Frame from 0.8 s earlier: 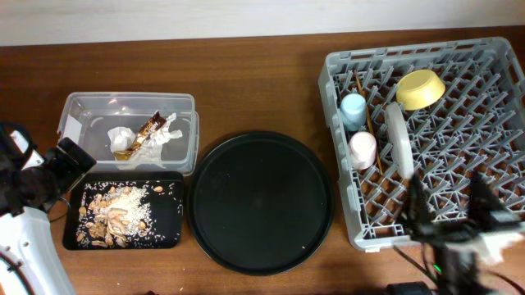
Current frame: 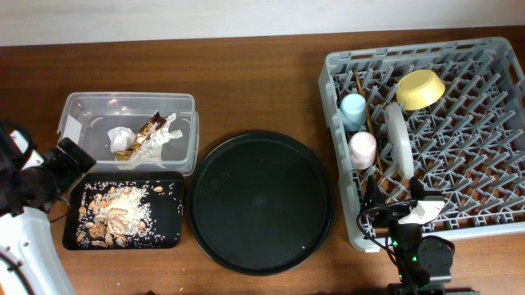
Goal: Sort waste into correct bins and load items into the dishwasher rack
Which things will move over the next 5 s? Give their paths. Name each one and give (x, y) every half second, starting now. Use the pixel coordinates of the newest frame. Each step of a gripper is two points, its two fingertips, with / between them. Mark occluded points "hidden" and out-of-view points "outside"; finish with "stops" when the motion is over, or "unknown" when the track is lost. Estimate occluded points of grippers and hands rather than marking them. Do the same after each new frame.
robot's left gripper: (52, 192)/(87, 156) (52, 192)/(87, 156) (90, 178)/(138, 158) (115, 182)/(158, 176) (124, 193)/(166, 185) stops

